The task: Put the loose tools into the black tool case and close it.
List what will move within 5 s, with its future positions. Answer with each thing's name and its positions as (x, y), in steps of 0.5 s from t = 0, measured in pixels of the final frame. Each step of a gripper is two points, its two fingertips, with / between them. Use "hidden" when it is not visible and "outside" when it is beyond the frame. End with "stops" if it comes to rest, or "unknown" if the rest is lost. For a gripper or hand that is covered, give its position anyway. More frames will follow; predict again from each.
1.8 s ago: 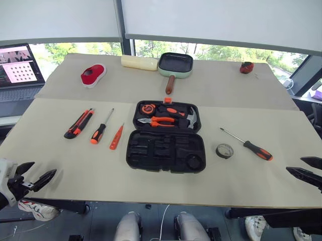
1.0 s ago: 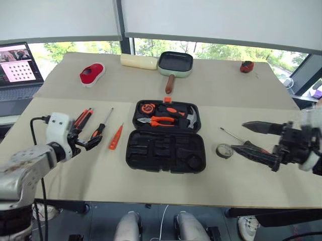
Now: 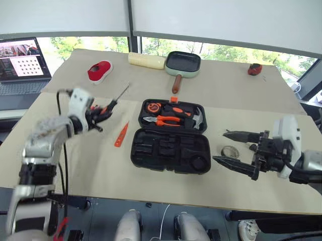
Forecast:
black and orange screwdriver: (112, 104) (147, 126) (162, 135) (163, 136) (163, 136) (162, 137) (160, 136) (161, 136) (159, 136) (162, 136) (162, 136)
black and orange screwdriver: (256, 149) (255, 148) (255, 148) (256, 148) (257, 148) (255, 148) (252, 147) (254, 146) (250, 141) (194, 141) (180, 142)
left gripper: (104, 108)/(112, 113) (138, 124)/(139, 130) (153, 131)/(151, 138) (157, 130)/(155, 134) (162, 132)/(161, 135) (162, 128)/(163, 136) (161, 128)/(160, 146) (161, 132)/(158, 157) (156, 136)/(153, 160) (145, 133)/(144, 156) (143, 131)/(143, 154)
right gripper: (223, 135)/(212, 157) (230, 140)/(217, 161) (234, 142)/(219, 162) (233, 142)/(218, 161) (231, 141)/(217, 160) (247, 146)/(230, 162) (279, 151)/(259, 162) (272, 151)/(255, 159) (260, 146)/(250, 151) (203, 140)/(204, 148) (187, 138)/(189, 146)

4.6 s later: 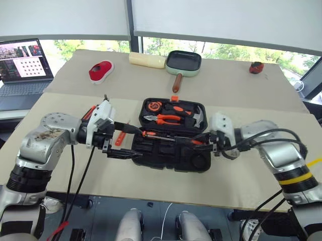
orange voltage tester pen: (122, 134) (122, 134) (121, 134) (121, 134) (118, 135) (122, 134) (120, 133) (116, 132) (134, 134) (152, 143) (154, 143)
left gripper: (142, 132)/(142, 155) (143, 131)/(143, 154) (144, 131)/(144, 154) (143, 130)/(144, 153) (131, 132)/(137, 153) (88, 149)/(104, 161) (92, 144)/(105, 151) (109, 132)/(116, 136) (129, 131)/(131, 137) (147, 139)/(147, 146) (151, 140)/(150, 146)
right gripper: (189, 139)/(193, 148) (186, 137)/(188, 146) (183, 136)/(183, 144) (178, 138)/(179, 143) (175, 136)/(176, 142) (185, 130)/(182, 151) (186, 130)/(179, 154) (184, 131)/(175, 155) (193, 142)/(184, 165) (204, 151)/(195, 174) (205, 146)/(194, 167)

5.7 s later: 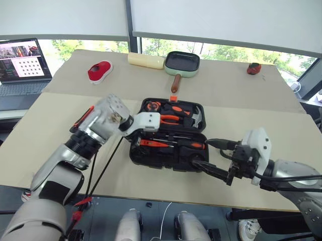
orange and black utility knife: (85, 119) (85, 119) (86, 118) (86, 119) (81, 121) (80, 121) (82, 120) (85, 119) (97, 117) (124, 132) (151, 148)
left gripper: (156, 134)/(151, 140) (152, 132)/(151, 136) (156, 139)/(155, 142) (157, 142)/(151, 150) (150, 138)/(149, 143) (117, 124)/(121, 132) (95, 124)/(100, 129) (85, 122)/(91, 125) (95, 118)/(100, 122) (120, 130)/(123, 138) (144, 143)/(145, 155)
right gripper: (205, 142)/(192, 162) (203, 142)/(192, 162) (204, 142)/(192, 162) (205, 141)/(193, 160) (203, 140)/(191, 160) (195, 136)/(186, 157) (189, 134)/(181, 156) (187, 134)/(180, 156) (192, 136)/(184, 158) (197, 139)/(187, 160) (202, 141)/(190, 161)

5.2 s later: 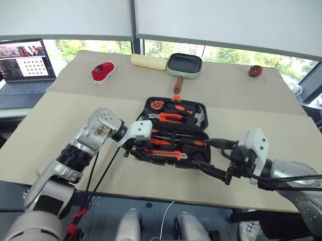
left gripper: (153, 148)/(153, 161) (153, 145)/(151, 158) (152, 141)/(151, 156) (149, 139)/(149, 151) (145, 145)/(144, 149) (153, 147)/(152, 150) (164, 150)/(162, 153) (164, 152)/(162, 154) (161, 153)/(159, 156) (159, 149)/(158, 152) (157, 134)/(155, 149)
right gripper: (204, 142)/(192, 162) (203, 141)/(191, 161) (202, 141)/(190, 161) (202, 141)/(189, 161) (202, 140)/(189, 160) (202, 141)/(189, 160) (202, 142)/(190, 161) (204, 143)/(191, 162) (203, 144)/(191, 163) (216, 147)/(201, 164) (246, 156)/(228, 171)

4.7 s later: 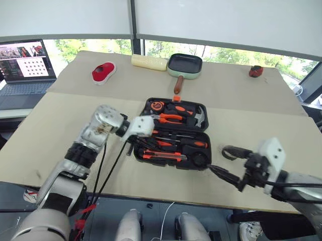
roll of black tape: (230, 153) (226, 151) (229, 152) (226, 155) (201, 154) (199, 152) (198, 149) (197, 154) (198, 158) stops
left gripper: (160, 146)/(158, 150) (155, 126)/(153, 149) (157, 134)/(154, 159) (155, 133)/(151, 160) (149, 142)/(146, 169) (150, 142)/(146, 168) (151, 142)/(146, 168) (150, 140)/(147, 167) (150, 139)/(146, 165) (129, 125)/(134, 144) (133, 135)/(133, 140)
right gripper: (224, 149)/(208, 166) (260, 162)/(241, 175) (229, 147)/(215, 159) (223, 154)/(219, 157) (199, 155)/(193, 160) (197, 152)/(192, 158) (194, 149)/(190, 156) (195, 152)/(190, 165) (196, 152)/(191, 174) (218, 139)/(217, 141) (209, 139)/(209, 142)

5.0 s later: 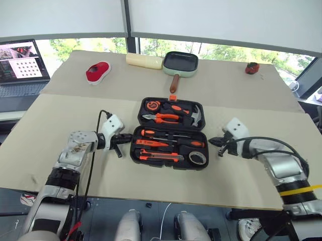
black and orange screwdriver: (162, 134) (159, 144) (157, 151) (157, 150) (158, 150) (158, 149) (159, 147) (159, 145) hidden hidden hidden
black and orange screwdriver: (181, 142) (179, 152) (178, 159) (179, 159) (179, 159) (180, 158) (180, 155) (180, 153) hidden hidden hidden
orange voltage tester pen: (152, 144) (150, 154) (147, 162) (148, 161) (149, 161) (149, 160) (150, 158) (151, 155) hidden hidden hidden
orange and black utility knife: (161, 156) (159, 168) (157, 177) (157, 176) (158, 176) (158, 175) (159, 172) (159, 170) hidden hidden hidden
roll of black tape: (198, 158) (197, 170) (196, 179) (197, 178) (197, 178) (198, 177) (198, 174) (198, 172) hidden hidden hidden
black tool case: (170, 134) (168, 144) (166, 151) (167, 150) (167, 149) (168, 147) (169, 142) (171, 140) (171, 153) (171, 164) (173, 158)
left gripper: (133, 135)/(133, 140) (128, 149)/(128, 153) (125, 157)/(125, 160) (134, 124)/(134, 127) (139, 121)/(139, 125) (136, 119)/(135, 123) (134, 118)/(134, 121) (132, 119)/(132, 123) (128, 124)/(128, 127) (134, 127)/(134, 129) (142, 144)/(141, 147)
right gripper: (209, 139)/(209, 142) (208, 154)/(208, 158) (209, 163)/(209, 167) (206, 123)/(207, 126) (199, 125)/(200, 129) (203, 124)/(203, 128) (208, 123)/(208, 126) (214, 126)/(214, 130) (212, 168)/(212, 171) (205, 199)/(205, 202) (204, 163)/(204, 166)

